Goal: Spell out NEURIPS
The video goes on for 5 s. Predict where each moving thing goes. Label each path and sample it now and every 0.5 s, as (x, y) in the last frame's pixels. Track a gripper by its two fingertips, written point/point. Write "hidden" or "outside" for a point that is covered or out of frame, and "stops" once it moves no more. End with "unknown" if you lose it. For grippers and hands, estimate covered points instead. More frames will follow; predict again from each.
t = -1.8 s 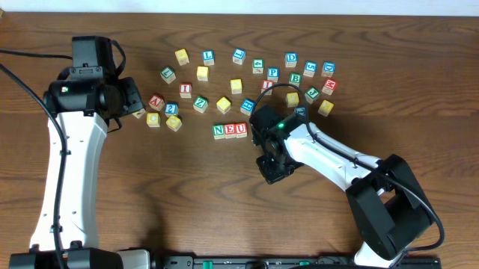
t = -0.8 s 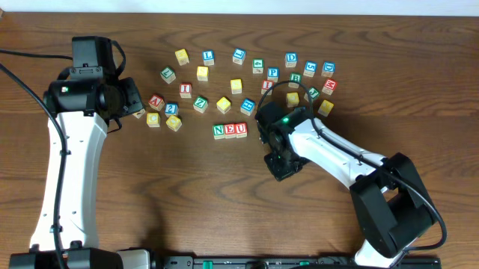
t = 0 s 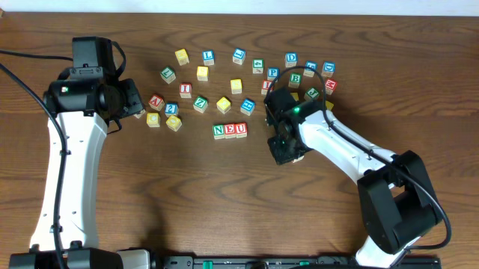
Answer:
green R block: (296, 155) hidden hidden hidden hidden (284, 157) (284, 157) hidden hidden hidden (275, 137)
robot's right gripper: (286, 154)/(286, 154) (293, 154)/(293, 154) (293, 156)/(293, 156) (280, 162)/(280, 162) (275, 165)/(275, 165) (284, 137)/(301, 139) (275, 151)/(280, 150) (282, 166)/(282, 166) (297, 153)/(297, 153) (292, 134)/(292, 134) (281, 122)/(297, 120)

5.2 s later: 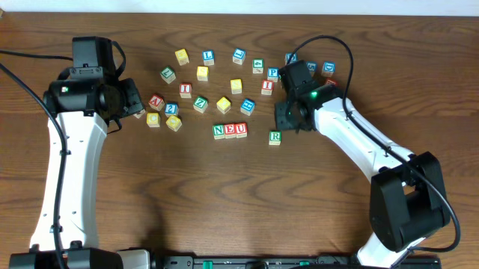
green R block: (275, 137) (269, 137) (268, 137) (268, 137) (268, 137) (263, 134) (258, 131) (256, 130) (258, 132) (259, 132) hidden
robot's right gripper: (281, 121)/(293, 120) (266, 135)/(285, 134) (267, 133)/(285, 133) (260, 126)/(279, 125) (262, 134)/(272, 133) (257, 122)/(262, 121) (250, 122)/(257, 122) (249, 124)/(261, 123) (257, 121)/(267, 121) (268, 137)/(271, 137) (262, 137)/(265, 137)

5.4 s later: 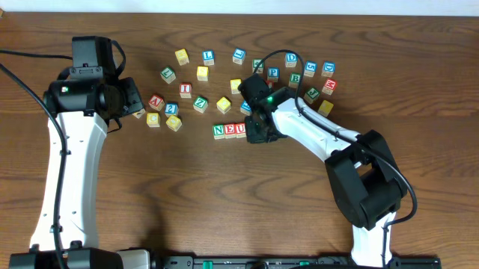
robot's right gripper: (259, 136)/(262, 135) (254, 135)/(257, 135) (254, 137)/(256, 136) (258, 110)/(260, 110) (250, 111)/(251, 111) (250, 117)/(251, 116) (262, 116)/(263, 116) (261, 125)/(262, 125) (258, 123)/(259, 123) (255, 113)/(257, 112) (245, 113)/(245, 113)

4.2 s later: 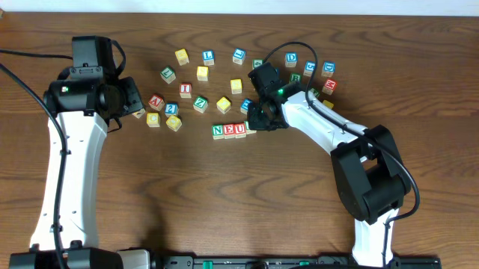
robot's left gripper: (116, 103)/(129, 100) (116, 103)/(129, 100) (116, 103)/(129, 100) (116, 103)/(129, 100) (116, 103)/(129, 100) (147, 117)/(153, 116) (178, 125)/(181, 124) (184, 123)/(187, 122) (189, 123)/(191, 122) (200, 128)/(201, 128) (209, 131)/(210, 130)
robot's right gripper: (258, 123)/(259, 123) (249, 112)/(251, 112) (245, 112)/(245, 112) (247, 116)/(247, 116) (247, 110)/(247, 110) (271, 112)/(271, 112) (263, 120)/(263, 120) (259, 121)/(259, 121) stops

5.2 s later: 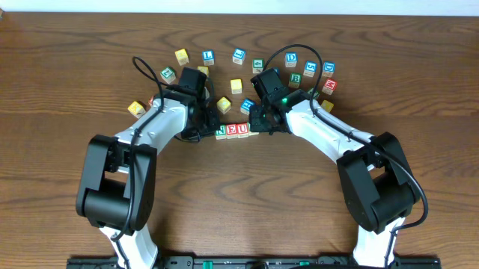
robot's left gripper: (213, 130)/(214, 130) (214, 128)/(216, 128) (215, 128)/(216, 128) (212, 128)/(213, 128) (192, 123)/(193, 122) (132, 83)/(134, 83) (127, 88)/(129, 87) (127, 88)/(129, 87) stops
robot's right gripper: (259, 122)/(259, 122) (262, 125)/(262, 125) (262, 126)/(262, 126) (264, 126)/(264, 126) (279, 121)/(280, 121) (292, 90)/(305, 91) (290, 92)/(307, 93) (289, 89)/(306, 90) (288, 88)/(306, 89) (287, 88)/(305, 89) (284, 90)/(301, 91)

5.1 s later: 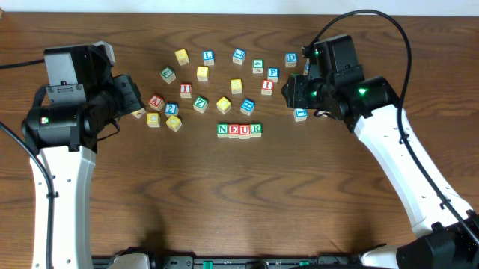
robot's left gripper: (131, 90)/(133, 89) (132, 91)/(134, 90) (131, 89)/(133, 89) (136, 86)/(143, 85) (144, 77)/(152, 76) (146, 81)/(158, 80) (139, 81)/(164, 78) stops
robot's right gripper: (284, 90)/(301, 91) (282, 91)/(299, 92) (280, 91)/(297, 92) (279, 87)/(297, 87) (271, 72)/(290, 71) (267, 64)/(286, 62) (263, 75)/(280, 75) (261, 84)/(276, 84) (261, 83)/(273, 83) (262, 84)/(273, 84) (264, 88)/(272, 88)

